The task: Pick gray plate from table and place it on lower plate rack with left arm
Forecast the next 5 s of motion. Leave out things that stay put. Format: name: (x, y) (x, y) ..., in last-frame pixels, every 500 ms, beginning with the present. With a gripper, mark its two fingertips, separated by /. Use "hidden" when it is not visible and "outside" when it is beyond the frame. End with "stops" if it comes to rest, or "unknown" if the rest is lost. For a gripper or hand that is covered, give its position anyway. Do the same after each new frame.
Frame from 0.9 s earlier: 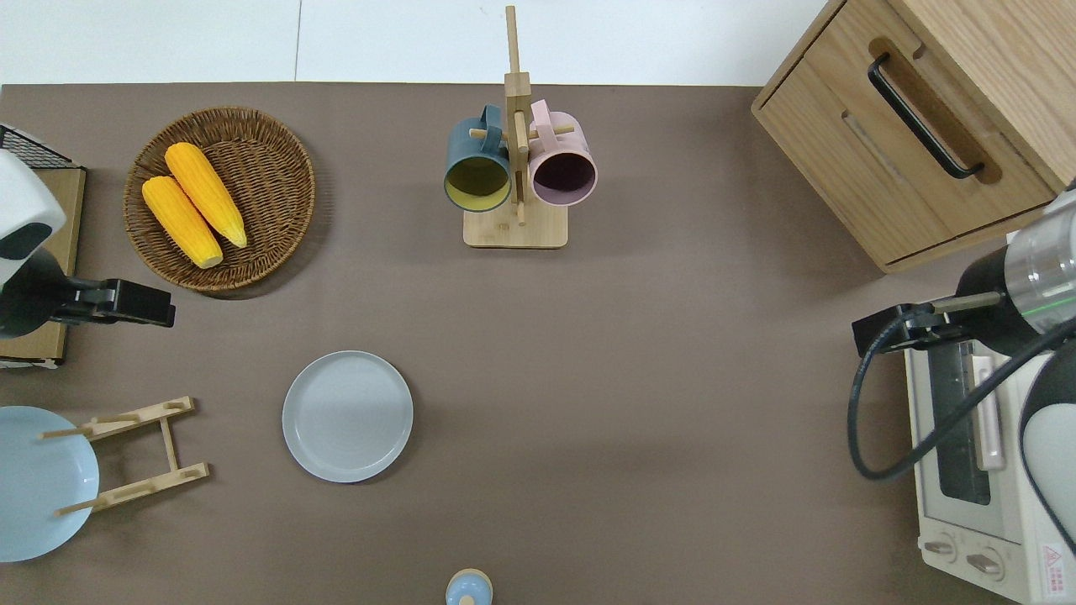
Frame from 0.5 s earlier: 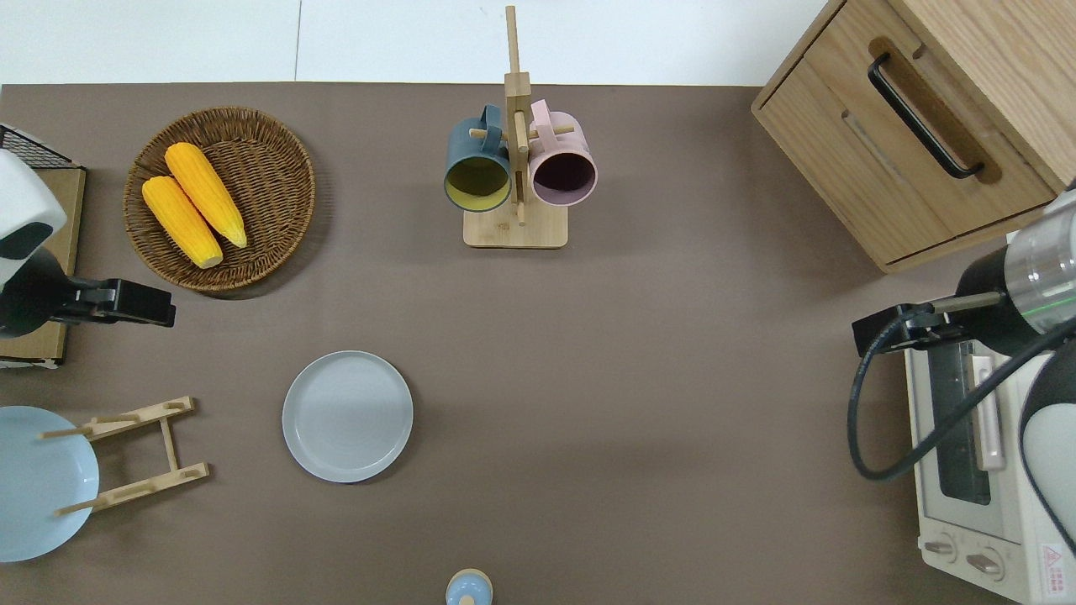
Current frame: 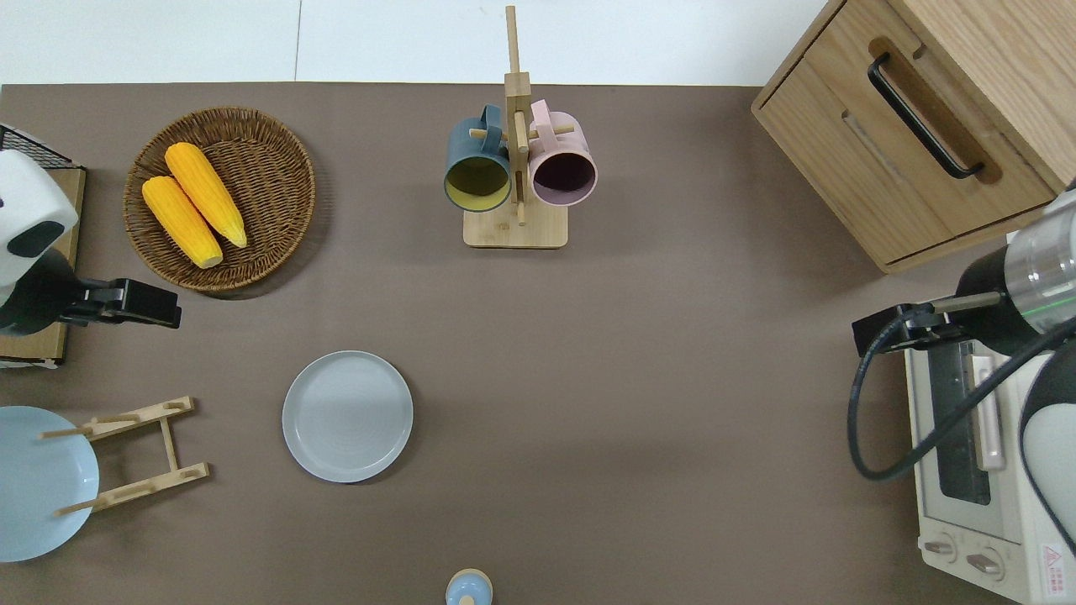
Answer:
gray plate: (348, 417) (348, 417) (348, 417) (348, 417) (348, 417) (348, 417) (348, 417) (348, 415) (348, 413) (345, 411) (297, 398)
left gripper: (177, 309)/(182, 314) (186, 334)/(189, 341) (202, 380)/(205, 383) (221, 404)/(223, 405) (241, 414)/(243, 414) (289, 424)/(291, 424) (315, 427)/(315, 427) (314, 422)/(314, 423) (309, 417)/(309, 418) (300, 410)/(300, 412) (233, 383)/(233, 387)

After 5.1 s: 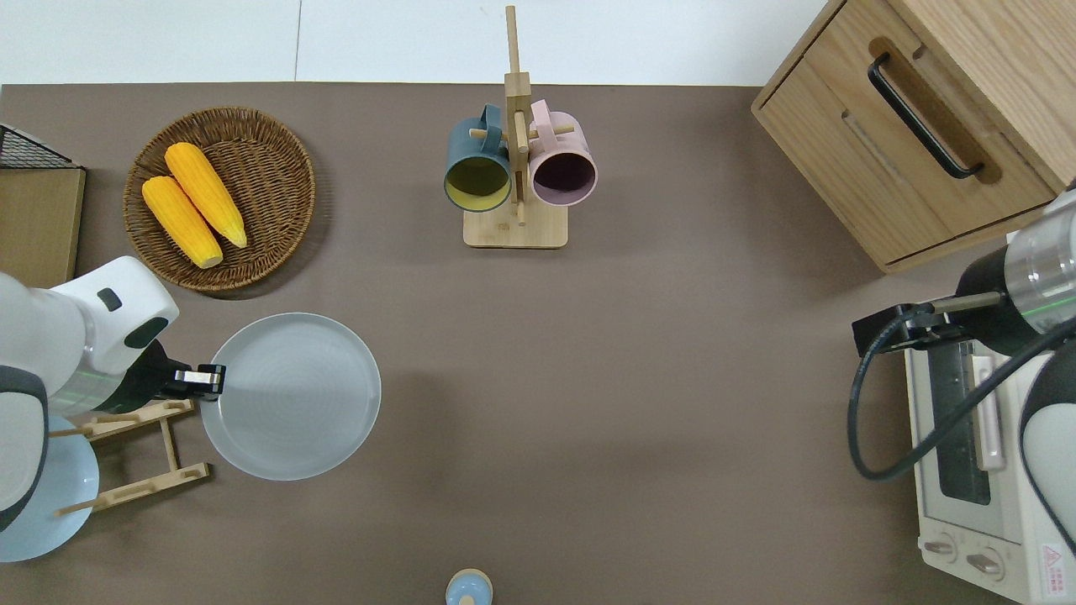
gray plate: (291, 397) (242, 417) (131, 439) (89, 451) (77, 452) (99, 451) (121, 451) stops
left gripper: (224, 380)/(224, 383) (195, 394)/(197, 398) (118, 410)/(118, 413) (55, 413)/(56, 417) (31, 416)/(33, 420) (50, 423)/(50, 426) (64, 424)/(60, 432) (59, 410)/(50, 424) (117, 383)/(103, 403) (205, 359)/(189, 386) (213, 349)/(204, 371)

